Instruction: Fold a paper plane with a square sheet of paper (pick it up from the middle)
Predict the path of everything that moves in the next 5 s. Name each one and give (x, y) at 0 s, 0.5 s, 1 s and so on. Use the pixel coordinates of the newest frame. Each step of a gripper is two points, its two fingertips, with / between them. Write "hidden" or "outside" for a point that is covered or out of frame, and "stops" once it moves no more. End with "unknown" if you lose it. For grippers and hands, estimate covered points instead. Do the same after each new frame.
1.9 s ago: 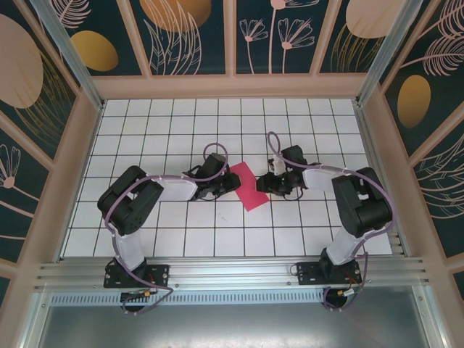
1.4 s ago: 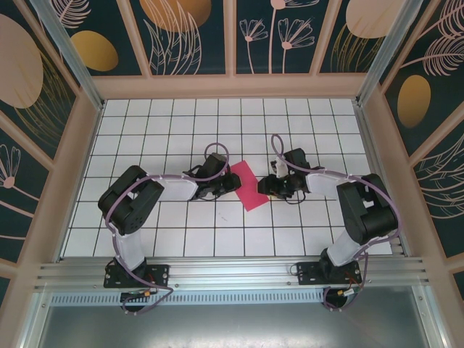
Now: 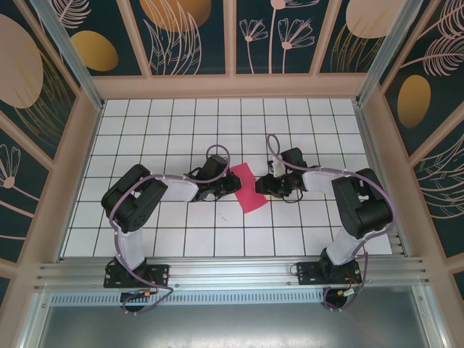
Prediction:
robot's left gripper: (238, 186)/(240, 185) (238, 186)/(240, 185) (236, 186)/(241, 185) (245, 197)/(255, 201) (254, 202)/(265, 209) (255, 198)/(266, 205) (257, 199)/(258, 200) (251, 197)/(251, 197) (249, 199)/(250, 199) (247, 197)/(248, 197) (244, 194)/(244, 194)
robot's right gripper: (255, 190)/(262, 192) (256, 195)/(263, 198) (258, 193)/(260, 193) (259, 193)/(259, 193) (259, 193)/(259, 194) (259, 192)/(260, 193) (258, 189)/(261, 191) (260, 180)/(266, 184) (250, 167)/(253, 168) (246, 176)/(248, 177) (246, 177)/(249, 177)

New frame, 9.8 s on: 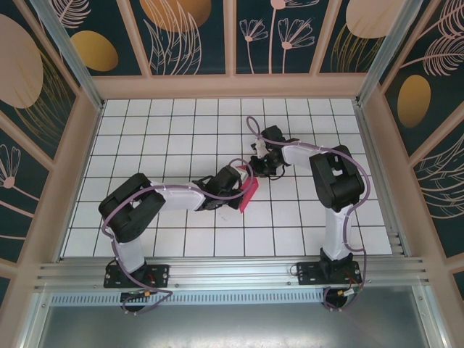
robot's right gripper: (248, 175)/(250, 175) (248, 175)/(250, 175) (248, 165)/(252, 166) (252, 180)/(253, 181) (251, 185)/(252, 186) (251, 185)/(253, 186) (253, 184)/(255, 184) (254, 182)/(255, 183) (251, 191)/(251, 191) (248, 193)/(249, 194) (248, 197)/(249, 197)

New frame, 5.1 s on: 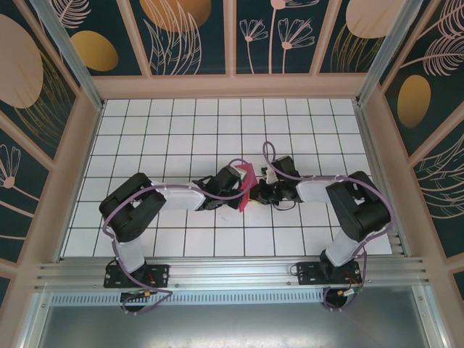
robot's left gripper: (238, 195)/(240, 195) (238, 195)/(240, 195) (238, 195)/(239, 195) (238, 195)/(239, 195) (238, 195)/(239, 195) (238, 195)/(239, 195) (238, 195)/(239, 195) (238, 194)/(239, 195) (233, 182)/(242, 185) (234, 175)/(238, 177) (242, 188)/(243, 189)
robot's right gripper: (248, 197)/(249, 198) (244, 201)/(245, 202) (244, 203)/(245, 203) (242, 205)/(243, 206) (241, 206)/(242, 206) (240, 210)/(241, 210) (242, 204)/(243, 205) (239, 210)/(239, 210) (253, 190)/(255, 190) (248, 184)/(248, 184) (247, 187)/(247, 188)

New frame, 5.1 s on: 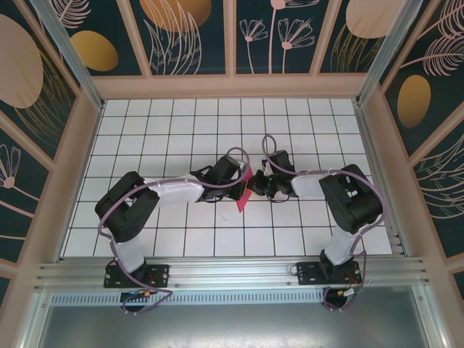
robot's right gripper: (247, 187)/(247, 187) (246, 186)/(247, 187) (248, 183)/(248, 183) (249, 185)/(250, 185) (252, 184)/(252, 184) (257, 180)/(258, 180) (254, 178)/(254, 178) (252, 181)/(252, 181) (254, 178)/(254, 178) (253, 175)/(253, 176) (246, 190)/(247, 191)

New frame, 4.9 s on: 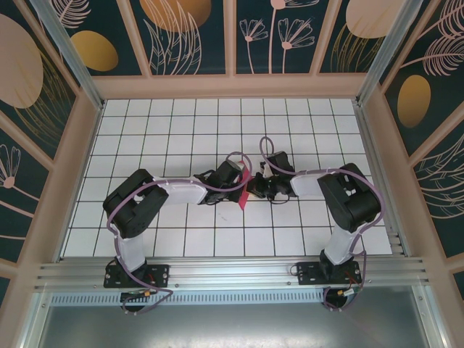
robot's left gripper: (237, 189)/(237, 190) (237, 189)/(237, 190) (236, 189)/(237, 189) (236, 189)/(237, 189) (236, 189)/(237, 189) (236, 189)/(237, 189) (228, 182)/(236, 185) (231, 178)/(233, 178) (231, 188)/(232, 188) stops
robot's right gripper: (247, 190)/(247, 191) (244, 199)/(245, 200) (242, 200)/(242, 201) (242, 206)/(242, 206) (240, 203)/(241, 204) (238, 207)/(239, 207) (253, 184)/(257, 186) (251, 175)/(256, 178) (247, 177)/(253, 180) stops

